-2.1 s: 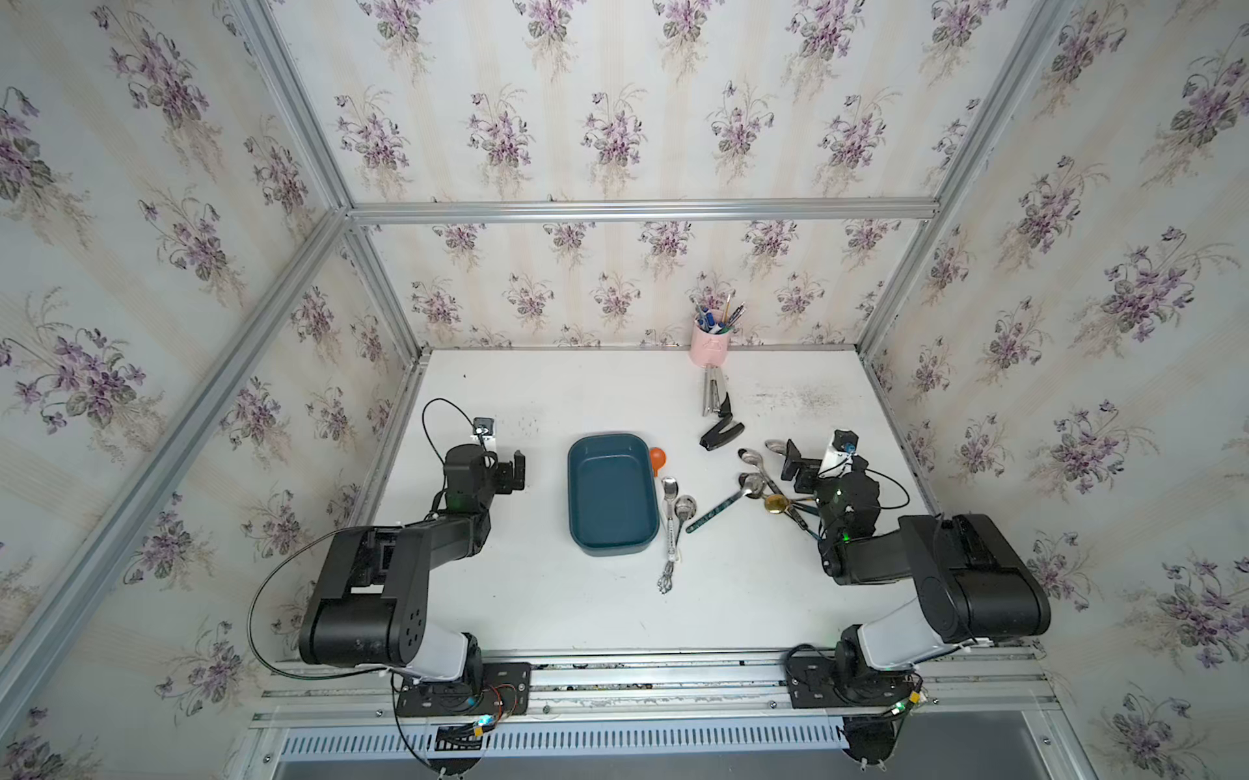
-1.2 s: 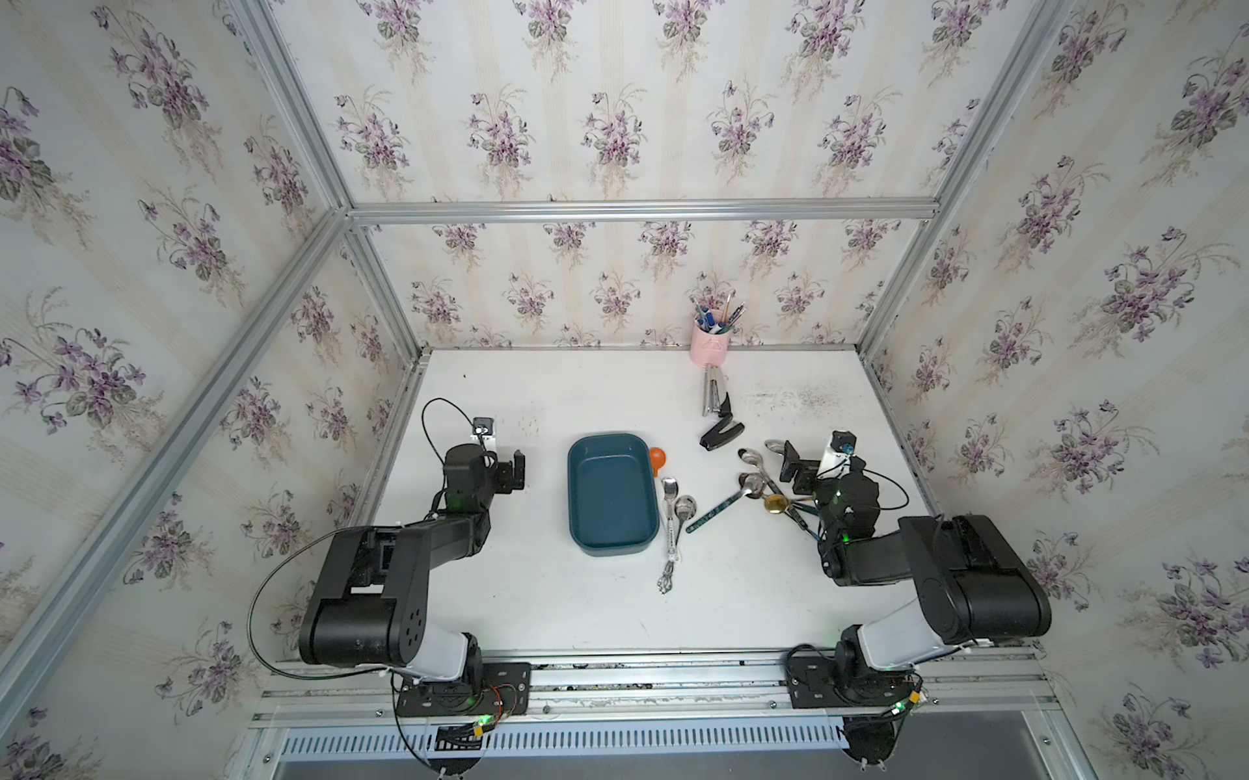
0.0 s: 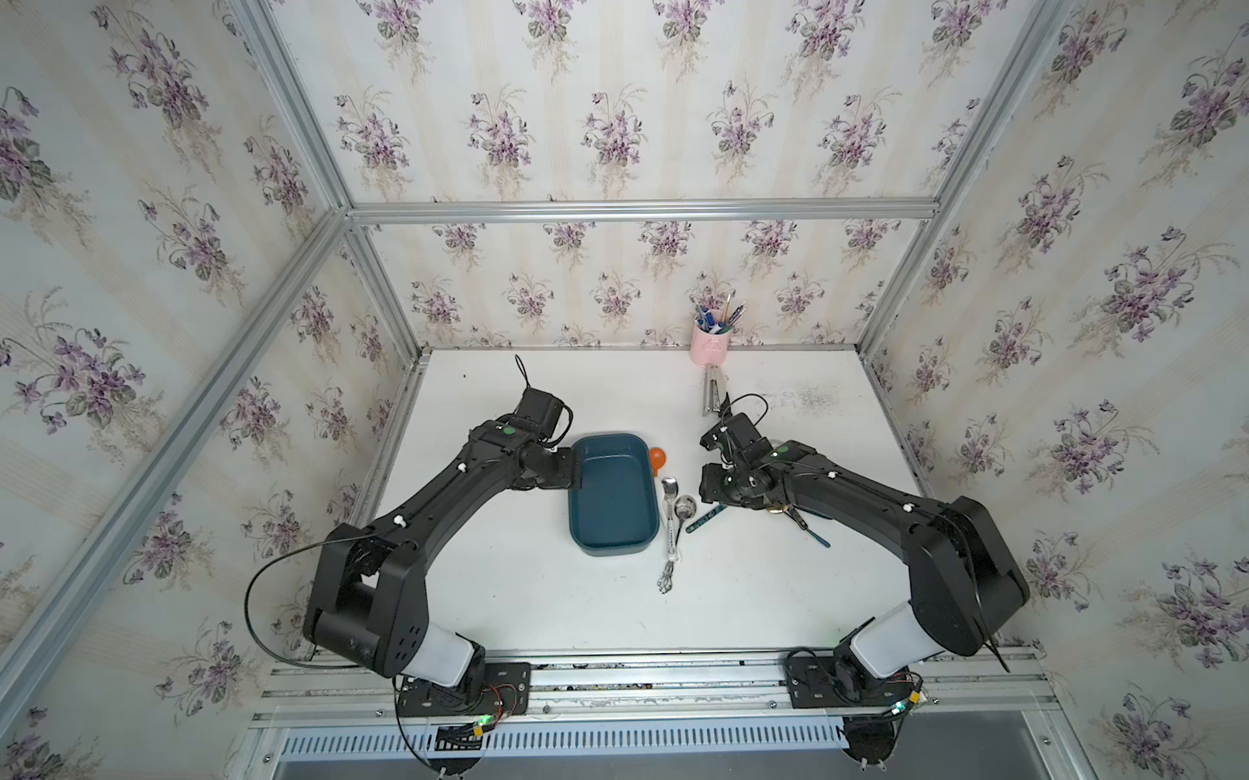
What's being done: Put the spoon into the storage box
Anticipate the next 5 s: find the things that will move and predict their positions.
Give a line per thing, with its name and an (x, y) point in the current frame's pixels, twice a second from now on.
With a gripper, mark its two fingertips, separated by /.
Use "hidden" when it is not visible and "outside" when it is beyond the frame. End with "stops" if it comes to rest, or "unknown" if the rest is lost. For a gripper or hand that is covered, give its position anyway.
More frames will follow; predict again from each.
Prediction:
silver spoon with green marbled handle: (720, 505) (720, 505) (720, 506) (720, 507) (716, 504) (708, 498) (711, 499) (714, 501) (715, 505) (713, 493) (708, 464)
robot's left gripper: (538, 478)/(579, 476) (558, 477)/(585, 474) (563, 462)/(577, 461) (560, 451)/(580, 449) (542, 448)/(573, 445) (536, 453)/(568, 451) (536, 454)/(568, 452) (535, 457)/(567, 455) (535, 456)/(567, 453) (546, 447)/(579, 446) (541, 437)/(576, 436)
robot's right gripper: (701, 490)/(728, 493) (719, 497)/(743, 508) (721, 496)/(743, 509) (728, 494)/(748, 506) (716, 487)/(733, 496) (713, 491)/(726, 495) (711, 491)/(720, 492) (712, 491)/(719, 492) (712, 491)/(717, 492) (721, 493)/(725, 494) (705, 441)/(710, 442)

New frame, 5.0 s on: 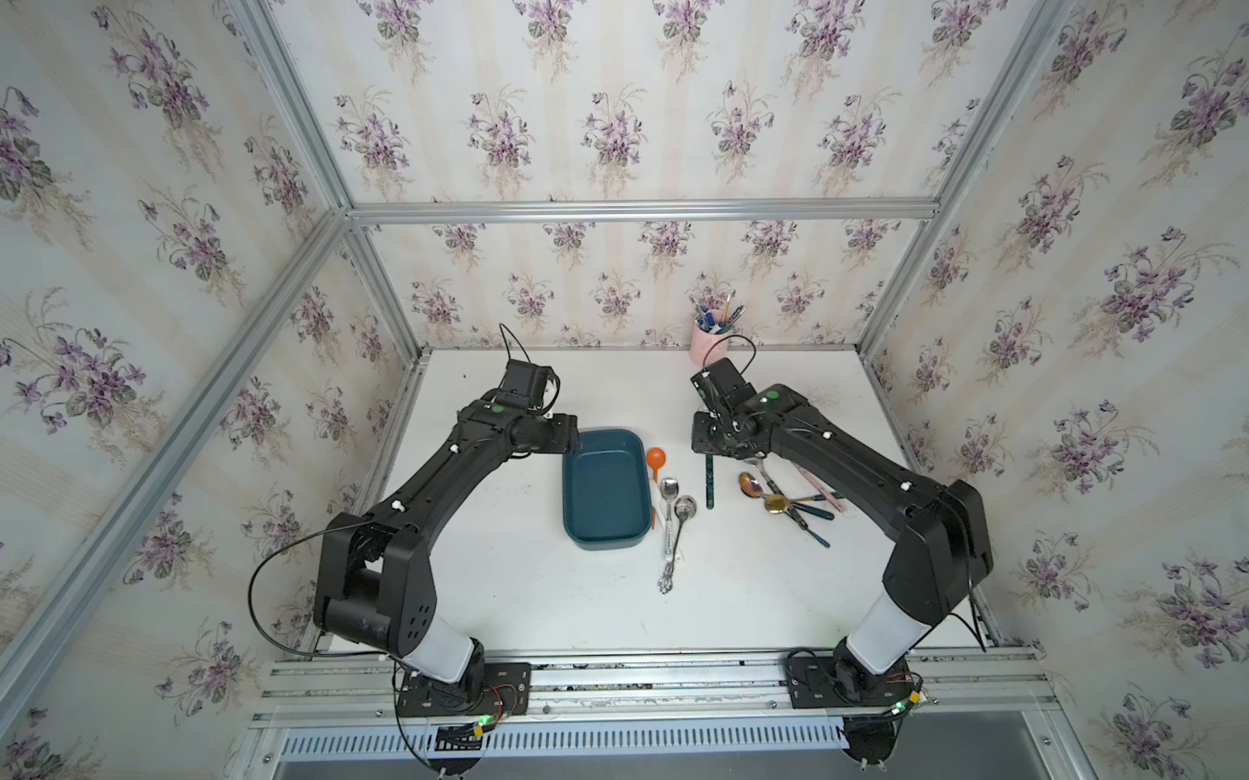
silver spoon with green marbled handle: (708, 464) (653, 452) (626, 468) (621, 489) stops
robot's left gripper: (541, 437)/(576, 436) (524, 446)/(558, 441) (508, 455)/(543, 446) (507, 458)/(542, 449) (507, 458)/(542, 449) (508, 460)/(543, 451) (518, 462)/(552, 453) (531, 457)/(566, 450) stops
robot's right gripper: (705, 441)/(710, 442) (645, 426)/(650, 426) (612, 453)/(617, 453) (612, 476)/(617, 476) (615, 482)/(620, 482) (609, 484)/(627, 482) (611, 466)/(634, 461) (699, 455)/(722, 447) (771, 467)/(790, 463) (763, 474)/(779, 470) (764, 482)/(778, 479)

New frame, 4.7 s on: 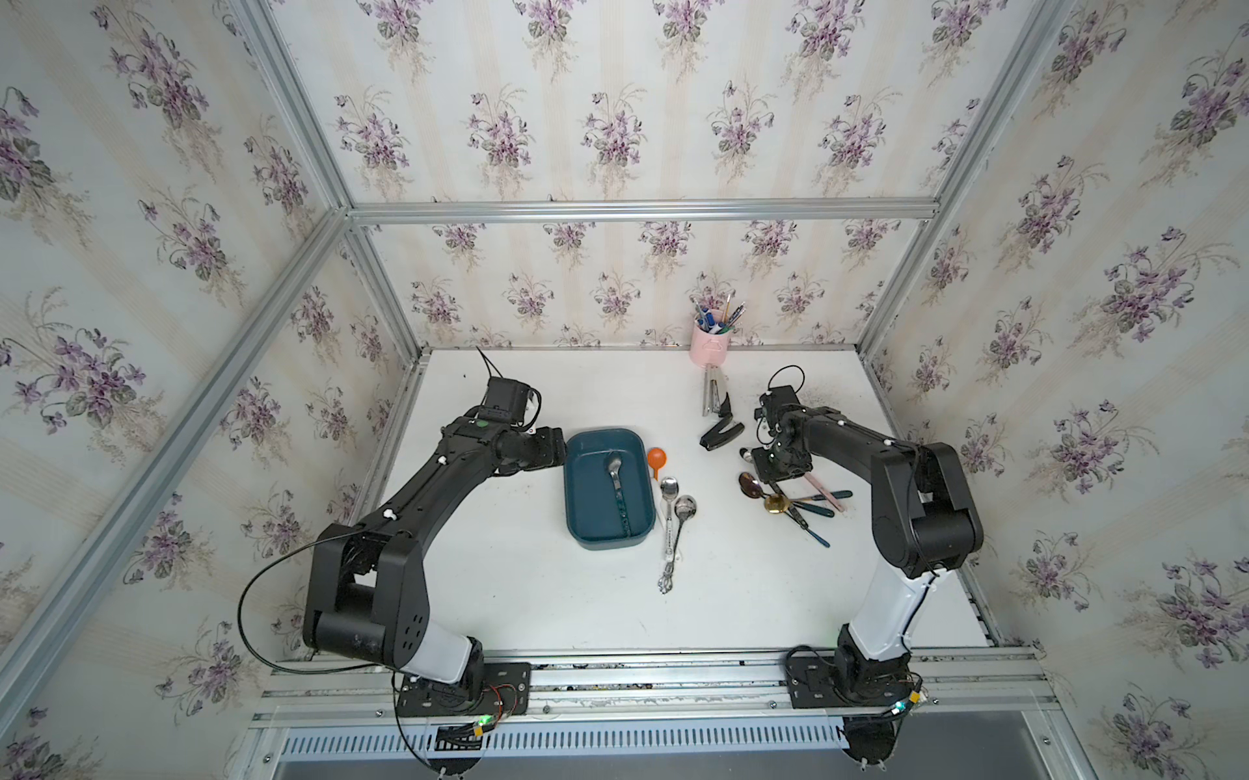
silver spoon with black patterned handle: (771, 486) (771, 486) (775, 484) (782, 482) (766, 487) (747, 495) (731, 482) (681, 481) (632, 480) (625, 491) (622, 496)
robot's left gripper: (532, 459)/(567, 452) (533, 456)/(568, 448) (533, 455)/(568, 447) (533, 453)/(568, 446) (534, 453)/(570, 446) (533, 458)/(568, 451) (532, 458)/(567, 452) (519, 464)/(554, 455) (495, 474)/(530, 461) stops
robot's right gripper: (764, 477)/(779, 473) (764, 483)/(777, 480) (768, 483)/(774, 482) (775, 471)/(779, 471) (762, 479)/(767, 479) (738, 481)/(743, 481) (725, 460)/(730, 460) (667, 431)/(671, 430) (619, 465)/(624, 464) (618, 476)/(623, 476) (617, 486)/(621, 485)

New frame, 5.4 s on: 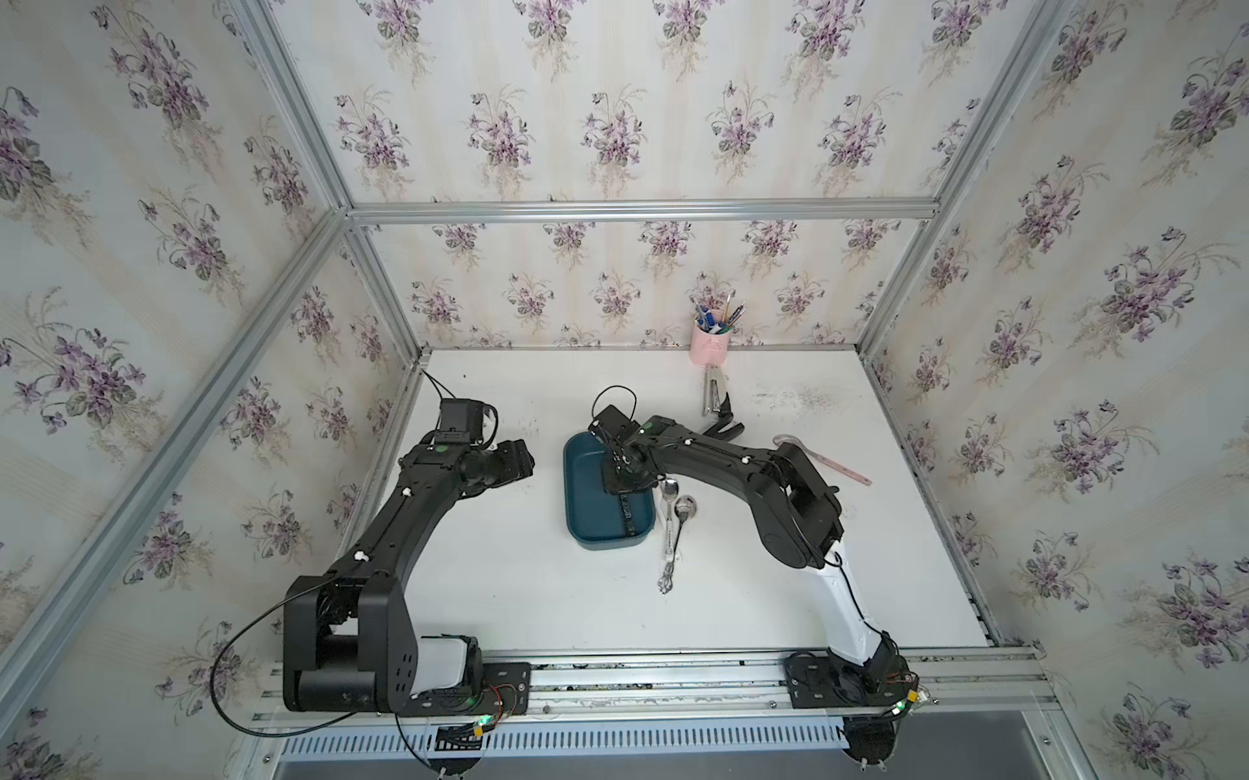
robot's left gripper: (497, 475)/(533, 462) (504, 463)/(540, 452) (544, 441)/(582, 441) (559, 443)/(597, 447) stops
robot's right gripper: (615, 486)/(626, 485) (613, 472)/(631, 470) (696, 435)/(713, 428) (802, 429)/(821, 425) (810, 446)/(832, 442) (813, 462)/(836, 458) (817, 462)/(837, 460) (819, 464)/(833, 463) (820, 464)/(830, 464) stops

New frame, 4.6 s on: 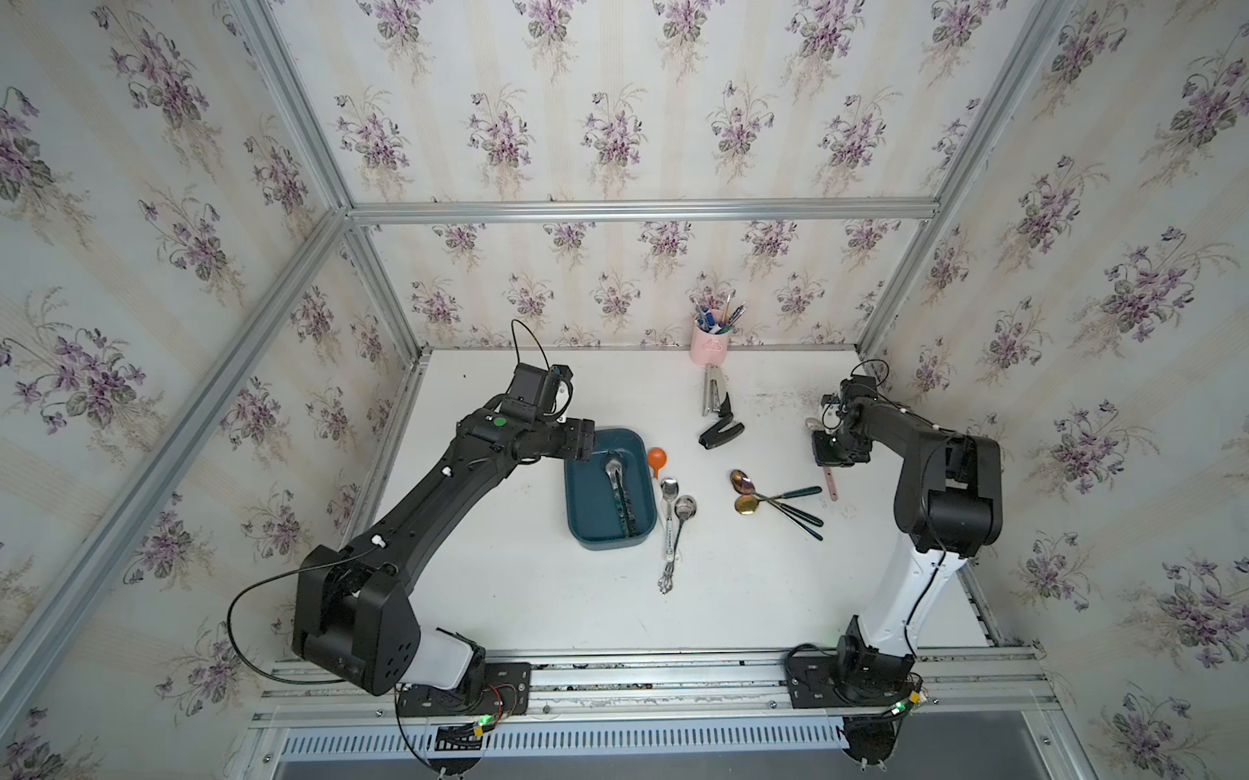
silver spoon with pink handle: (824, 458) (820, 452) (800, 417) (691, 420) (625, 445) (610, 476) (612, 492) stops
robot's left gripper: (555, 434)/(595, 439) (557, 435)/(596, 439) (560, 435)/(599, 439) (531, 456)/(569, 449) (510, 473)/(545, 457) (505, 475)/(540, 458) (505, 474)/(541, 457) (505, 473)/(540, 456) (529, 453)/(567, 443) (553, 451)/(593, 451) (550, 454)/(591, 455)
robot's right gripper: (822, 461)/(826, 461) (816, 455)/(820, 454) (797, 421)/(802, 421) (695, 411)/(700, 410) (607, 450)/(612, 449) (609, 481)/(613, 480) (612, 494)/(616, 493) (605, 499)/(616, 495) (605, 462)/(625, 451) (738, 464)/(760, 448) (783, 482)/(802, 468)

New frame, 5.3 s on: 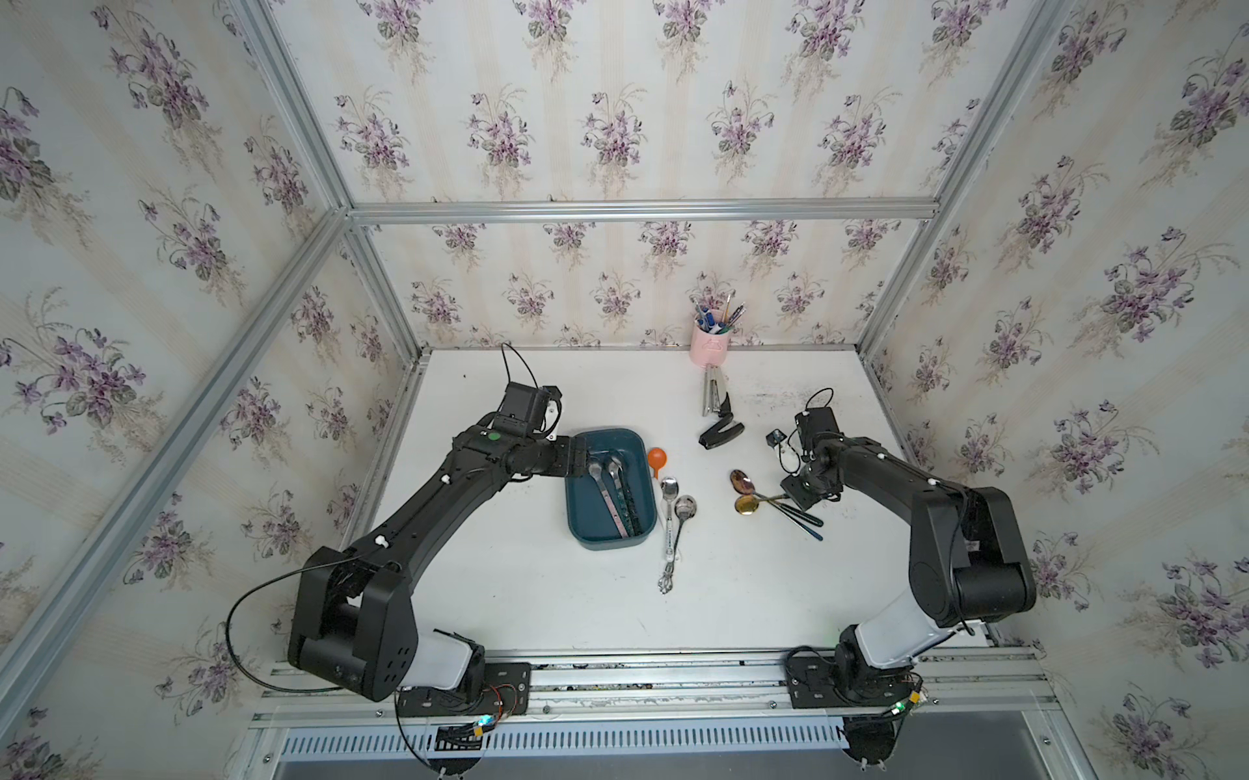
gold spoon with dark green handle: (777, 497) (777, 495) (763, 482) (758, 474) (760, 477) (761, 480) (761, 480) (763, 474) (769, 466) (726, 450) (647, 460)
iridescent spoon with thin blue handle: (775, 503) (775, 503) (770, 497) (769, 495) (767, 496) (765, 499) (765, 499) (751, 493) stops
robot's left gripper: (547, 456)/(589, 458) (543, 456)/(585, 459) (539, 454)/(582, 457) (539, 455)/(582, 457) (540, 454)/(582, 456) (545, 449)/(587, 450) (546, 449)/(588, 450) (544, 448)/(586, 449) (544, 447)/(586, 448) (534, 448)/(576, 443) (513, 470)/(552, 450)
robot's right gripper: (793, 498)/(812, 483) (789, 500)/(807, 486) (773, 490)/(788, 481) (765, 486)/(774, 481) (766, 488)/(773, 484) (769, 483)/(775, 479) (768, 489)/(777, 483) (767, 480)/(769, 478) (772, 470)/(775, 468) (727, 433)/(730, 432) (603, 454)/(606, 453)

